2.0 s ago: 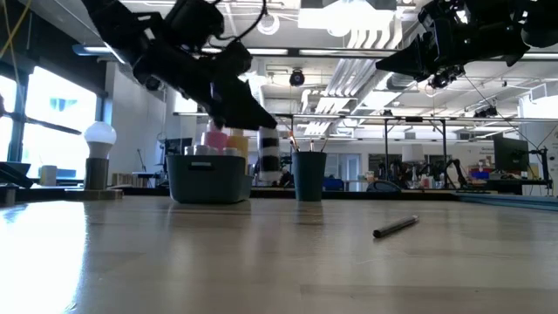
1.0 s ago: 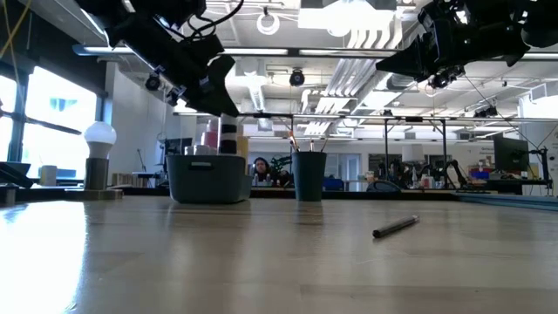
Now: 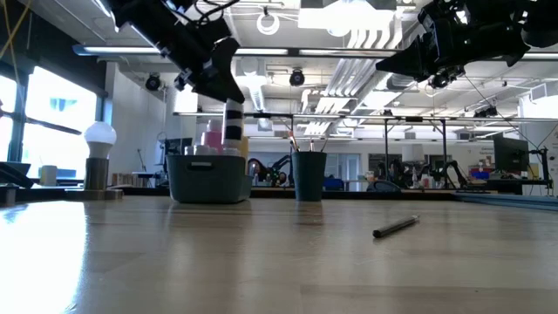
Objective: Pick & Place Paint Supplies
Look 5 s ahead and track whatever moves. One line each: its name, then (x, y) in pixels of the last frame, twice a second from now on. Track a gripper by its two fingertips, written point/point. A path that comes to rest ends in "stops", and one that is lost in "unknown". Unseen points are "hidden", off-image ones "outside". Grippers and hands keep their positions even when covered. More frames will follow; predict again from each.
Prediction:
black paint bottle with white cap: (233, 122) (225, 129) (219, 135) (226, 140) (225, 155) (223, 164) (221, 170) stops
robot's left gripper: (237, 102)/(244, 100) (225, 102)/(232, 102) (222, 114)/(230, 114) (227, 118)/(235, 119) (230, 131)/(239, 132) (230, 141)/(238, 143) (231, 147)/(240, 149) (230, 149)/(238, 151) (229, 148)/(239, 151) (224, 148)/(233, 152) (223, 149)/(233, 152)

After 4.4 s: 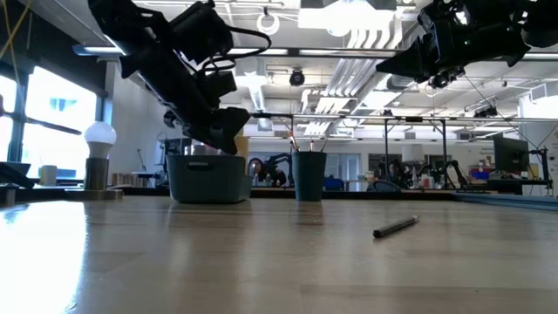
robot's left gripper: (227, 148)/(237, 151) (223, 148)/(233, 152) (221, 148)/(235, 153) (221, 147)/(236, 153) (239, 127)/(254, 133) (251, 99)/(265, 105) (253, 100)/(266, 106) (253, 100)/(266, 106) (258, 100)/(269, 106) (240, 89)/(252, 94) (210, 84)/(218, 87)

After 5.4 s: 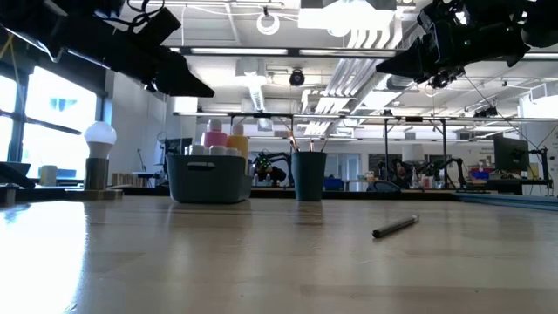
robot's left gripper: (207, 90)/(215, 93) (208, 89)/(216, 92) (207, 90)/(215, 93) (207, 90)/(215, 93) (206, 92)/(214, 95) (200, 105)/(207, 110) (200, 105)/(207, 111) (199, 106)/(206, 111) (203, 111)/(208, 114) (198, 119)/(203, 123) (198, 119)/(203, 123)
robot's right gripper: (377, 68)/(377, 68) (377, 68)/(377, 68) (377, 68)/(377, 68) (377, 68)/(377, 68) (377, 68)/(377, 68) (376, 70)/(376, 70) (391, 70)/(391, 70) (397, 60)/(397, 60) (459, 50)/(459, 50) (522, 116)/(522, 116) (550, 141)/(550, 141)

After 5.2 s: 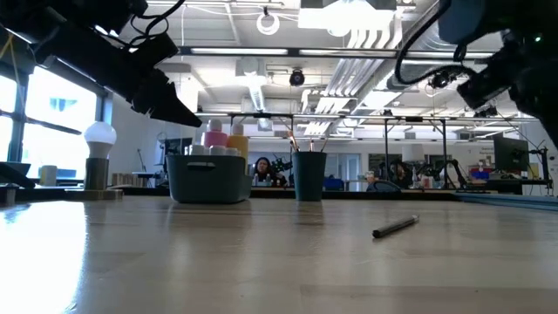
robot's left gripper: (198, 120)/(202, 123) (196, 122)/(201, 126) (192, 128)/(197, 132) stops

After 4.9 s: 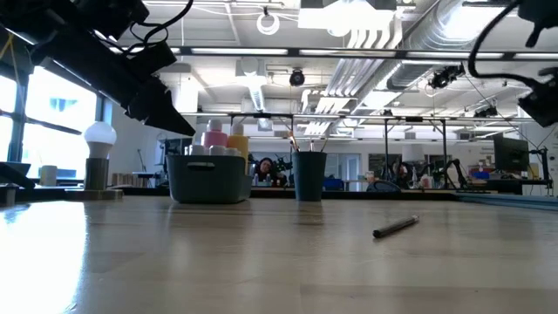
black-handled paintbrush: hidden hidden hidden (527, 213) (534, 212) (548, 212) (555, 211) stops
robot's right gripper: outside outside outside outside (539, 205)/(539, 205) (540, 163)/(540, 163) (541, 175)/(541, 175) outside outside outside outside

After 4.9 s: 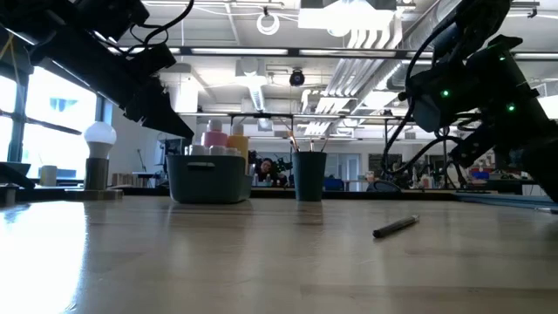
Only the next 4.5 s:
black-handled paintbrush: (555, 211) (555, 211) (555, 211) (555, 211) (548, 212) (503, 209) (472, 207) (453, 205) (439, 204) (430, 204)
robot's left gripper: (190, 131)/(194, 134) (190, 131)/(194, 135) (190, 131)/(194, 135) (190, 131)/(194, 135) (190, 131)/(195, 134) (190, 131)/(195, 134) (190, 131)/(195, 134) (190, 131)/(194, 135) (191, 129)/(196, 132) (186, 99)/(196, 108)
robot's right gripper: outside outside outside outside (556, 217)/(556, 217) (479, 202)/(479, 202) (431, 173)/(431, 173) (401, 152)/(401, 152) (388, 147)/(388, 147) (384, 145)/(384, 145)

